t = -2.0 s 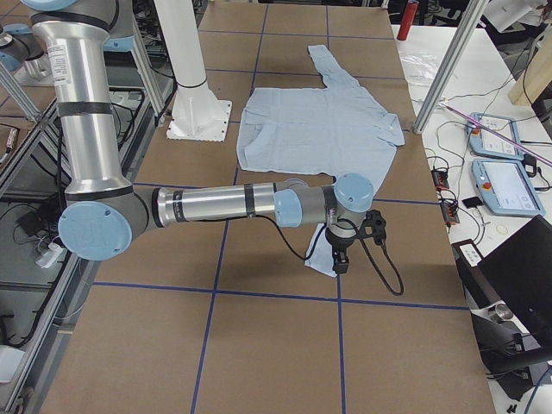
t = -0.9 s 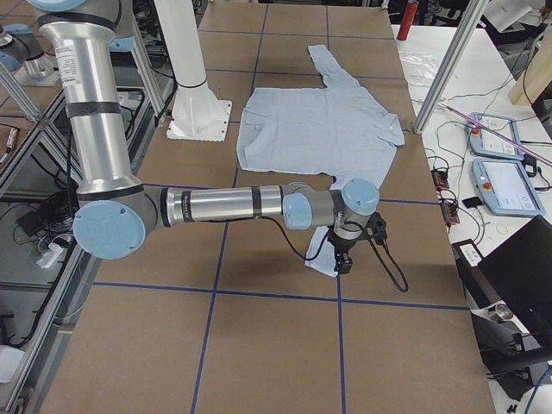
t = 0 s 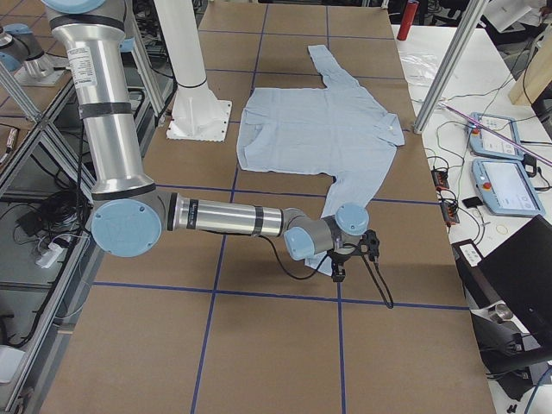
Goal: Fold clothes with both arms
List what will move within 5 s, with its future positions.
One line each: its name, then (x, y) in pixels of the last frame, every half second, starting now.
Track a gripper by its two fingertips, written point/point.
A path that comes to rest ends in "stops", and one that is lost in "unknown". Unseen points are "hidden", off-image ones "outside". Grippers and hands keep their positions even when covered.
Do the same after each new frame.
light blue shirt: (323, 141) (323, 141) (323, 141) (323, 141) (323, 141) (322, 139) (322, 136) (321, 133) (320, 130) stops
robot's right gripper: (332, 252)/(334, 276) (333, 257)/(336, 279) (332, 260)/(335, 280) (331, 262)/(333, 280) (331, 271)/(331, 272) (342, 246)/(341, 247) (345, 183)/(345, 184) (350, 140)/(350, 140) (352, 109)/(352, 109) (348, 103)/(348, 104) (347, 97)/(343, 105)

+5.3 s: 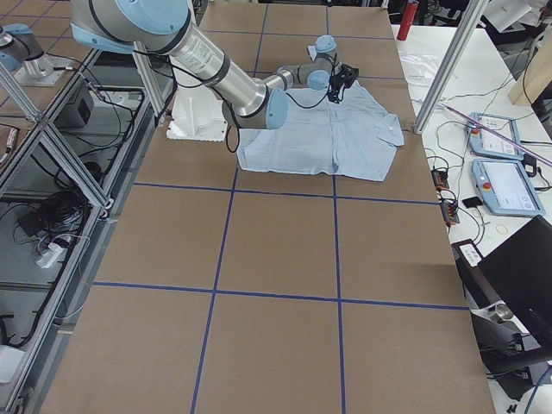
robot's left gripper: (335, 3)/(330, 8) (333, 23)/(330, 28) (325, 31)/(324, 37) (316, 32)/(316, 38) (319, 36)/(320, 42) (322, 39)/(322, 45) (324, 41)/(324, 47) (323, 43)/(323, 49) stops
robot's right gripper: (347, 89)/(338, 103) (343, 83)/(333, 98) (334, 91)/(323, 107) (329, 105)/(319, 122) (327, 113)/(317, 130) (326, 114)/(316, 132) (326, 117)/(316, 135) (324, 121)/(314, 138) (322, 123)/(312, 139) stops

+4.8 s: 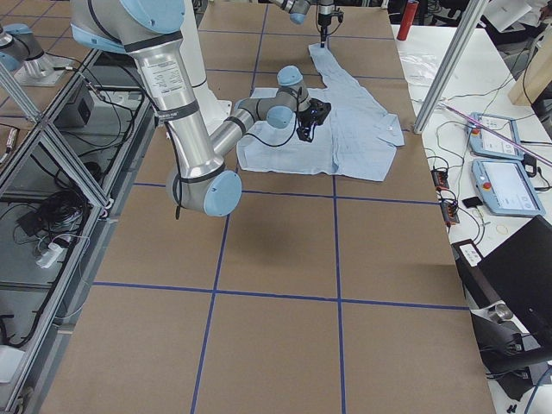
robot's left gripper: (322, 47)/(322, 48) (329, 45)/(329, 45) (332, 59)/(332, 59) (326, 89)/(326, 89) (335, 104)/(335, 104) (342, 106)/(342, 106) (342, 105)/(348, 104) (334, 92)/(346, 90) (319, 79)/(326, 79) (314, 73)/(317, 75) (314, 72)/(317, 74)
robot's right gripper: (321, 125)/(310, 141) (321, 128)/(311, 144) (324, 144)/(315, 161) (326, 164)/(319, 182) (323, 176)/(317, 195) (322, 180)/(316, 199) (322, 180)/(316, 199) (317, 174)/(309, 192) (295, 159)/(285, 177) (263, 154)/(251, 169) (252, 161)/(240, 175)

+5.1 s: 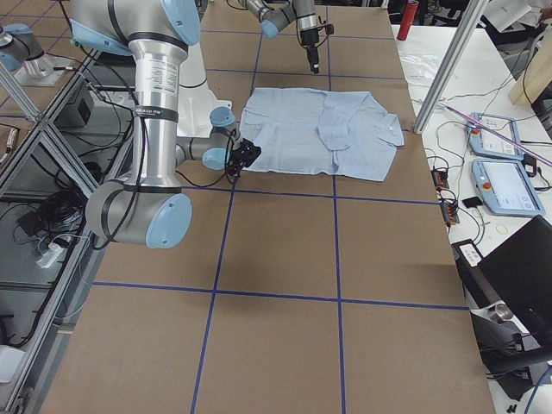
robot's left gripper: (314, 72)/(317, 74) (314, 72)/(317, 74) (314, 72)/(317, 74) (313, 71)/(315, 74) (295, 70)/(298, 73) (274, 80)/(277, 85) (260, 86)/(264, 92) (258, 87)/(261, 93) (257, 89)/(260, 94) (258, 92)/(258, 93) (255, 84)/(255, 84)
robot's right gripper: (252, 161)/(239, 176) (251, 162)/(240, 175) (249, 165)/(243, 172) (248, 167)/(247, 167) (250, 163)/(250, 163) stops

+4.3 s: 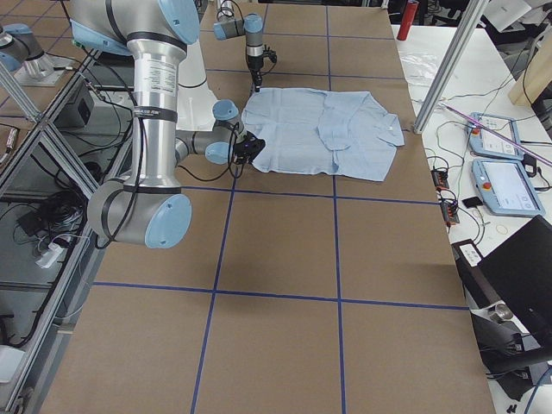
light blue shirt: (320, 132) (319, 130) (317, 127) (323, 128) (338, 132) (342, 132) (345, 132) stops
robot's left gripper: (258, 92)/(258, 93) (257, 89)/(257, 89) (250, 72)/(250, 72) (268, 59)/(268, 59) (307, 62)/(307, 62) (332, 65)/(332, 65) (345, 76)/(345, 76) (352, 80)/(352, 80) (356, 83)/(356, 83) stops
robot's right gripper: (251, 163)/(251, 163) (251, 162)/(251, 162) (249, 153)/(249, 154) (265, 142)/(265, 142) (302, 141)/(302, 141) (335, 145)/(335, 145) (349, 153)/(349, 153) (362, 159)/(362, 159) (366, 165)/(366, 166) stops

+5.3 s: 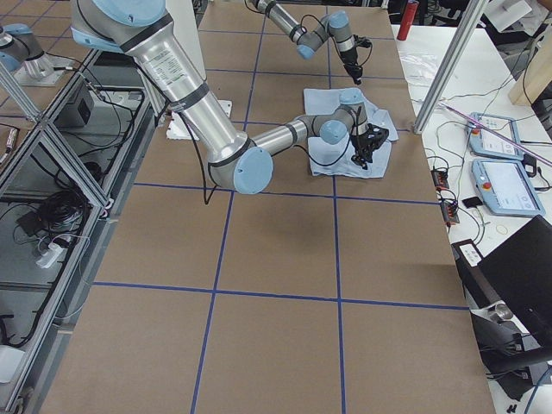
light blue shirt: (349, 134) (349, 134) (349, 134) (349, 134) (349, 134) (333, 136) (310, 140) (287, 144) stops
robot's left gripper: (357, 84)/(359, 85) (357, 83)/(359, 84) (357, 83)/(359, 84) (356, 83)/(359, 84) (356, 83)/(359, 84) (356, 83)/(359, 84) (356, 81)/(358, 82) (342, 77)/(344, 77) (317, 83)/(320, 83) (298, 93)/(303, 95) (294, 99)/(299, 101)
robot's right gripper: (369, 164)/(366, 168) (360, 155)/(348, 170) (337, 161)/(324, 176) (328, 162)/(315, 178) (323, 164)/(314, 174) (312, 166)/(312, 167) (274, 149)/(274, 149) (221, 134)/(219, 136) (234, 123)/(221, 132) (268, 119)/(251, 131) (276, 124)/(259, 136)

